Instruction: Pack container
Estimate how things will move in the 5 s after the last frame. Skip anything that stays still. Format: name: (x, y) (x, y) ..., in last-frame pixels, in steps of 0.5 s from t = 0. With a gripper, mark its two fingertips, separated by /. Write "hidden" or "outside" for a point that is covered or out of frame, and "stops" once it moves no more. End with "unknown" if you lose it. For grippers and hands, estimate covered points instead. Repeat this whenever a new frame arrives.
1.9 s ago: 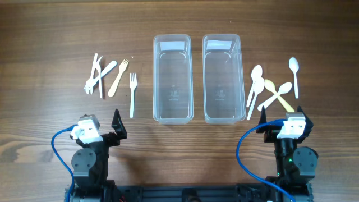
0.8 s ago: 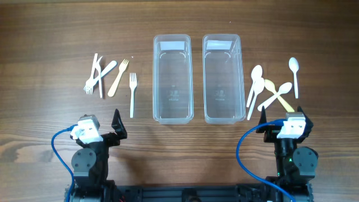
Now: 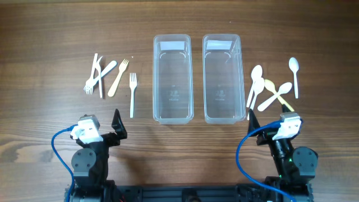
white plastic spoon: (255, 97) (255, 97) (255, 97) (255, 97) (255, 97) (255, 97) (255, 97) (257, 96) (249, 87) (236, 72) (226, 75)
robot's left gripper: (88, 116)/(116, 111) (90, 108)/(120, 108) (82, 87)/(113, 82) (89, 83)/(118, 78) stops
robot's right gripper: (251, 110)/(281, 105) (249, 106)/(275, 101) (252, 64)/(280, 65) (270, 65)/(297, 70) (269, 64)/(293, 72) (260, 90)/(272, 97) (252, 93)/(262, 96) (254, 93)/(261, 95) (258, 94)/(259, 95) (244, 68)/(244, 69) (216, 72)/(228, 73)

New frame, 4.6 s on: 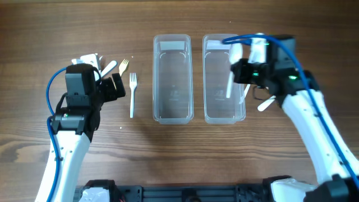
white plastic spoon: (233, 68) (225, 76) (217, 84) (217, 84) (217, 84) (217, 84) (218, 83) (219, 86) stops
white plastic spoon: (250, 82) (250, 82) (250, 82) (250, 84) (256, 88) (262, 59) (241, 68) (229, 82) stops
robot's right gripper: (231, 68)/(232, 68) (220, 65)/(233, 66) (250, 69)/(262, 77) (251, 80)/(256, 84) (257, 86)/(259, 87) (266, 61)/(266, 61) (229, 70)/(230, 70) (245, 44)/(264, 47) (264, 80)/(282, 84) (267, 97)/(276, 103) (266, 96)/(274, 103)

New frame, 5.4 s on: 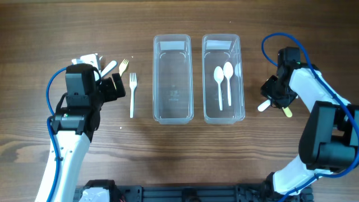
wide-handled white spoon: (275, 97) (275, 93) (246, 68) (223, 79) (219, 83) stops
yellow plastic spoon: (279, 98) (279, 98) hidden hidden (279, 98) (279, 98) (276, 99) (270, 91) (243, 80) (215, 77) (209, 87)
robot's right gripper: (268, 97)/(275, 103) (270, 100)/(272, 101) (243, 69)/(246, 70) (218, 78)/(229, 79) (278, 60)/(301, 67) (272, 86)/(290, 84) (270, 96)/(278, 95) (271, 96)/(273, 96) (235, 67)/(236, 67) (212, 70)/(220, 70) (306, 53)/(325, 62)

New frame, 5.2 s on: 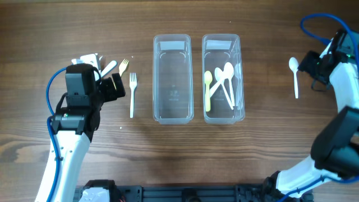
white plastic spoon: (295, 76) (295, 76) (292, 74) (284, 67) (243, 60) (224, 64) (217, 72) (213, 75) stops
robot's left gripper: (88, 83)/(118, 78) (88, 83)/(118, 78) (88, 83)/(118, 78) (88, 83)/(118, 78) (88, 83)/(118, 78) (88, 83)/(118, 78) (90, 83)/(119, 78) (103, 92)/(130, 87) (126, 84)/(145, 88) (126, 86)/(142, 87) (133, 88)/(138, 88)
robot's right gripper: (303, 65)/(320, 74) (295, 75)/(306, 79) (293, 82)/(301, 84) (284, 85)/(285, 86) (239, 61)/(241, 61) (218, 60)/(233, 59) (286, 53)/(307, 65) (284, 54)/(306, 69) stops

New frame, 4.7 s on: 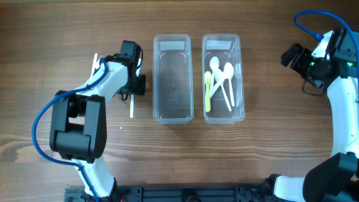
white plastic fork: (132, 94) (132, 95) (153, 67) (172, 84) stops
robot's left gripper: (128, 88)/(141, 89) (135, 91)/(135, 91) (151, 63)/(151, 63) (157, 66)/(173, 67) (107, 67)/(121, 69) (115, 82)/(124, 86) (118, 85)/(121, 86) (118, 66)/(125, 68) (119, 67)/(129, 69) (119, 73)/(128, 75) (120, 79)/(122, 79)

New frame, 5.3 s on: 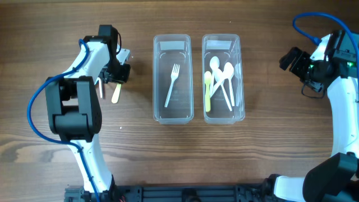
yellow plastic fork: (119, 82) (119, 80) (146, 76) (175, 81) (183, 90) stops
white plastic fork: (100, 76) (100, 76) (100, 76) (100, 76) (100, 76) (100, 77) (101, 77) (118, 67) (153, 58) (174, 82) (174, 82)
robot's left gripper: (121, 80)/(121, 80) (120, 77)/(120, 77) (150, 62)/(150, 62) (166, 71)/(174, 73) (89, 74)/(102, 73) (96, 79)/(106, 78) (100, 81)/(104, 80) (102, 85)/(102, 85) (168, 62)/(169, 62) (156, 69)/(175, 70) (89, 72)/(107, 74)

